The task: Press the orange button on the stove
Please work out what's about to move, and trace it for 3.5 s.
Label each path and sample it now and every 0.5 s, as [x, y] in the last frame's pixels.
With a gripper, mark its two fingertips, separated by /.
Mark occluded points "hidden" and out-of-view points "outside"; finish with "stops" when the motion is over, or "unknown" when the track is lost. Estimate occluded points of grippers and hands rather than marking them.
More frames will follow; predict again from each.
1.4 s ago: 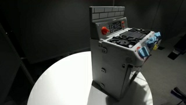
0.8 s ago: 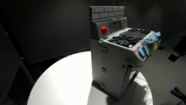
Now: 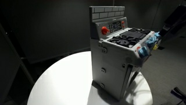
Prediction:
gripper: [157, 38]/[160, 37] [148, 30]/[155, 30] [138, 23]/[149, 23] [131, 21]/[144, 21] [127, 23]/[139, 23] [124, 23]/[136, 23] [124, 24]/[136, 24] [125, 26]/[138, 26]

